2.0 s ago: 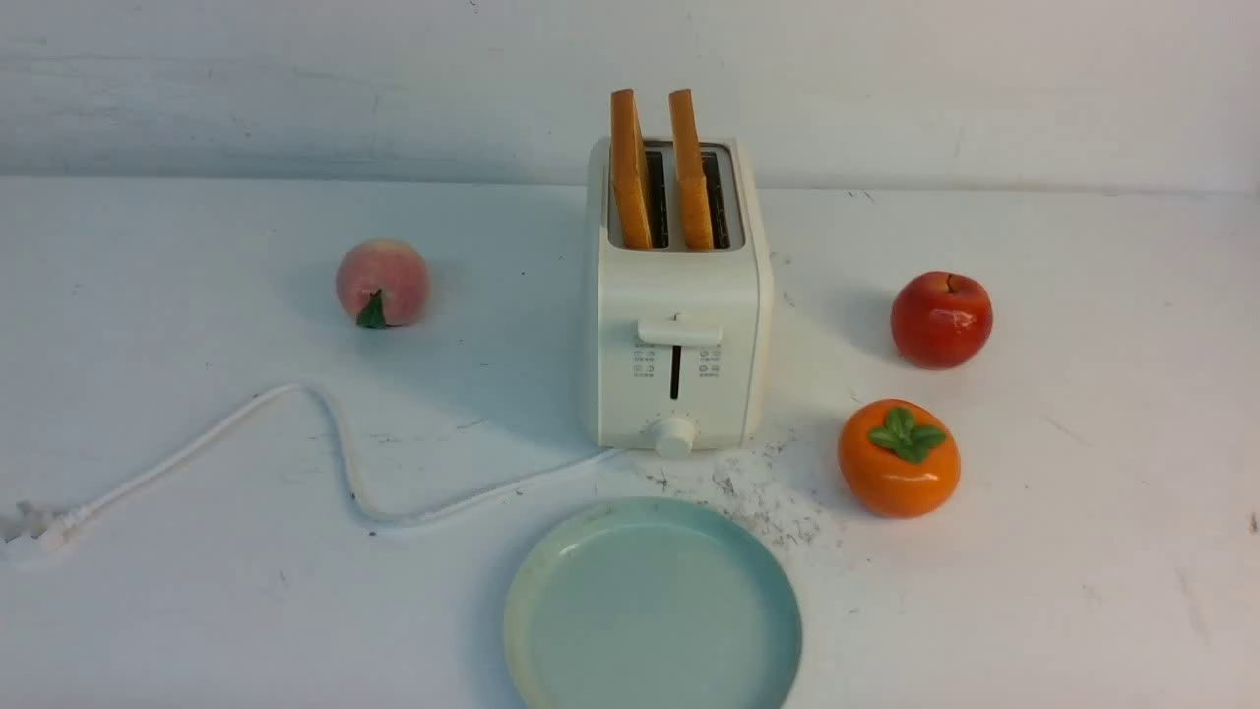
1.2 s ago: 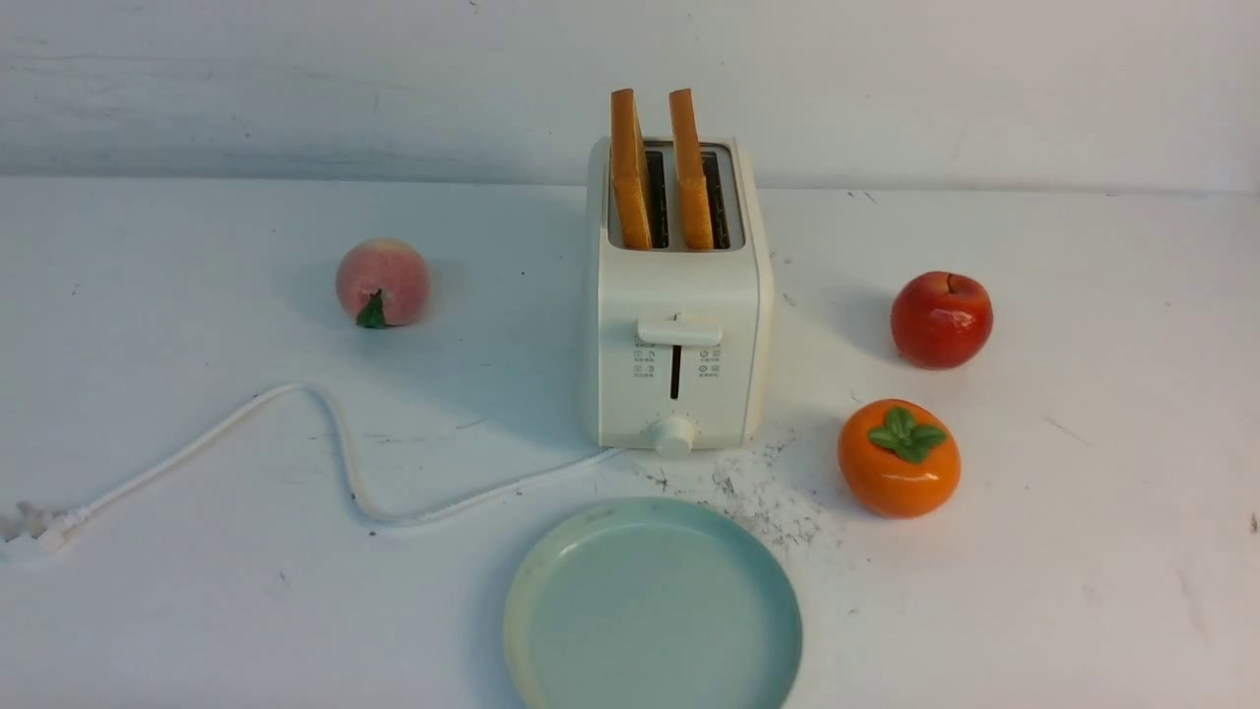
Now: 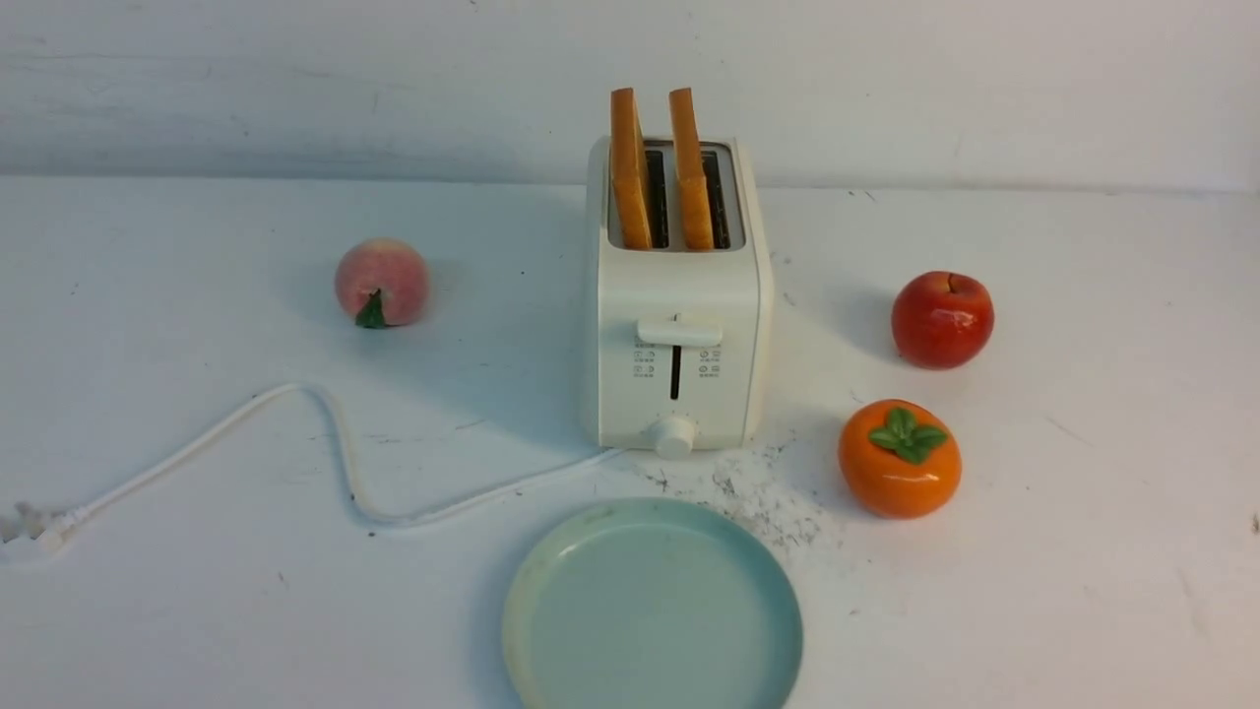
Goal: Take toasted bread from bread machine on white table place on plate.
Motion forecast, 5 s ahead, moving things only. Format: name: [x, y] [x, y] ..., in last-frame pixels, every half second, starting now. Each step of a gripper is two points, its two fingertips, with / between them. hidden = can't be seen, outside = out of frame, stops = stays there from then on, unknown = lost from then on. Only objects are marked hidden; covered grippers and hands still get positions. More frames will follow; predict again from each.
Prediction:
slice of toasted bread: [630, 179] [630, 179] [630, 179] [630, 179] [629, 162] [623, 74] [602, 8] [574, 376] [667, 509] [664, 580] [658, 598]
robot's left gripper: outside outside [453, 335]/[453, 335] [572, 178]/[583, 175] [600, 148]/[671, 138] [629, 163]/[642, 162] outside [506, 429]/[522, 424] [609, 466]/[620, 458] [608, 553]/[620, 546] [558, 594]/[623, 586]
robot's right gripper: outside outside [1248, 578]/[1248, 578] [1243, 566]/[1244, 566] [1229, 563]/[1231, 563] [1228, 563]/[1232, 563] [1217, 558]/[1222, 558] [1206, 563]/[1213, 564] [1206, 575]/[1213, 575] [1204, 574]/[1214, 575] [1199, 584]/[1209, 585]

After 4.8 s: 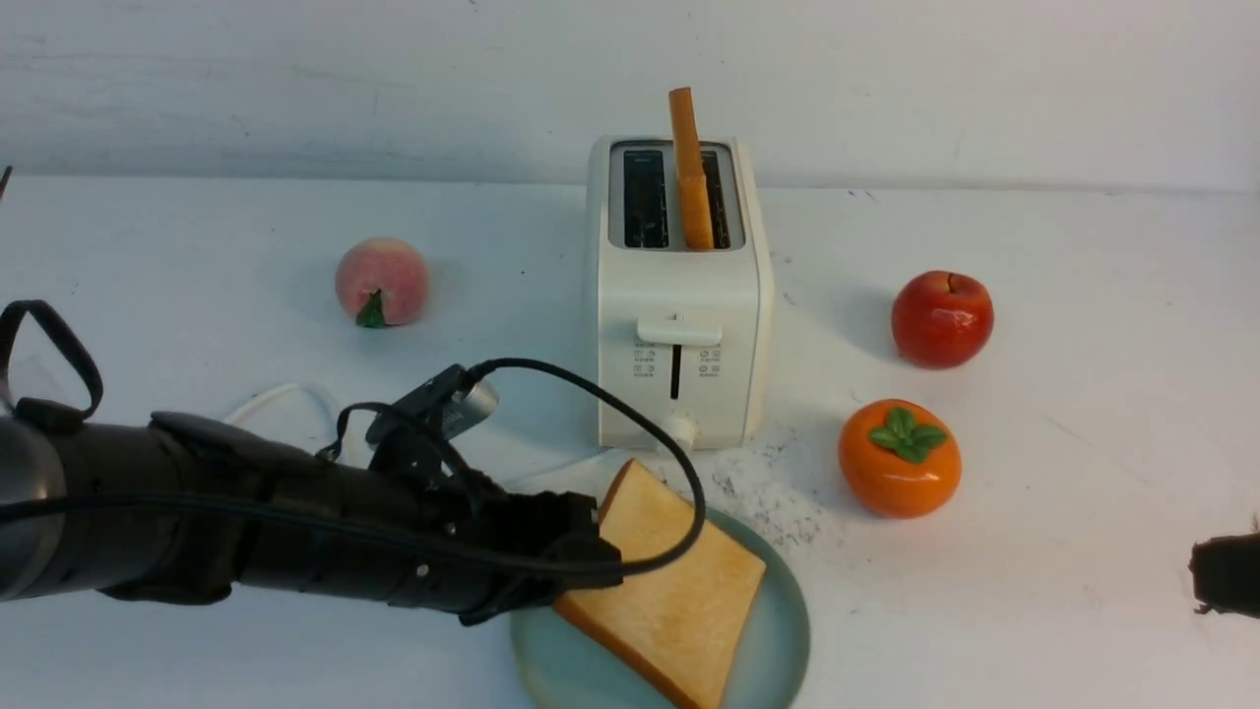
slice of toasted bread: [659, 587] [655, 614] [654, 624] stops
slice of toasted bread: [691, 179] [691, 179] [691, 179] [691, 179] [767, 184] [893, 192] [1019, 200] [921, 343] [710, 530] [643, 536] [618, 569]
robot's left gripper: [585, 582]/[621, 568] [514, 543]/[586, 554] [407, 450]/[407, 450] [191, 425]/[191, 425] [130, 494]/[130, 494] [127, 514]/[127, 514] [129, 505]/[129, 505] [141, 455]/[141, 455] [141, 452]/[141, 452] [136, 479]/[136, 479] [130, 504]/[130, 504]
robot's right gripper: [1200, 574]/[1211, 574] [1198, 594]/[1209, 595] [1121, 384]/[1131, 384] [797, 209]/[826, 208] [661, 144]/[732, 140] [702, 125]/[719, 122] outside [930, 426]/[945, 436] [725, 495]/[742, 499] [669, 489]/[685, 492] [668, 523]/[680, 521]

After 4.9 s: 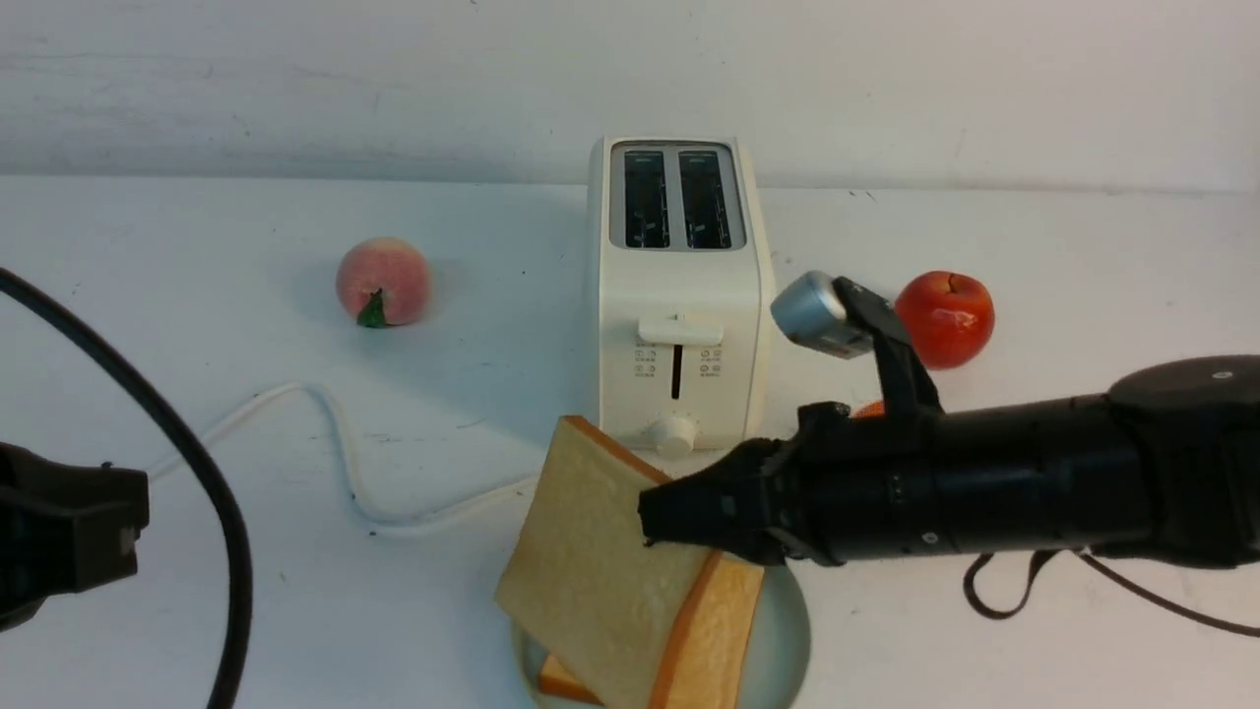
slice of toasted bread: [612, 565] [657, 595] [667, 592] [669, 584] [679, 587] [690, 598] [699, 611] stops
robot's left gripper: [131, 500]/[131, 500] [129, 507]/[129, 507] [129, 507]/[129, 507] [129, 508]/[129, 508] [129, 508]/[129, 508] [128, 512]/[128, 512] [128, 512]/[129, 512] [149, 392]/[150, 392] [105, 369]/[106, 369] [19, 496]/[20, 496] [12, 536]/[15, 536]
robot's right gripper: [648, 518]/[660, 516] [737, 567]/[747, 564] [700, 515]/[709, 513] [707, 528]/[720, 525] [720, 573]/[754, 555] [797, 590]/[838, 558] [1016, 334]/[1026, 331] outside outside outside outside

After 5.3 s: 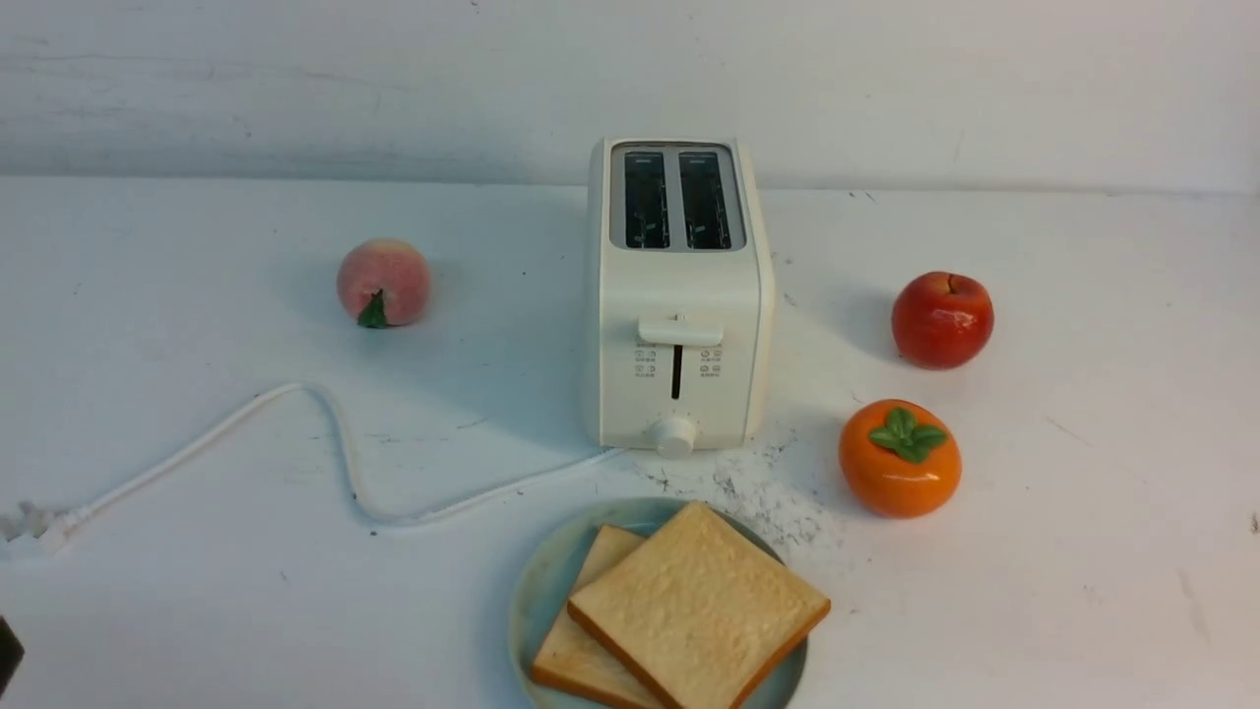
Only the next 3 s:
robot's left gripper: outside/[2, 645] outside stops

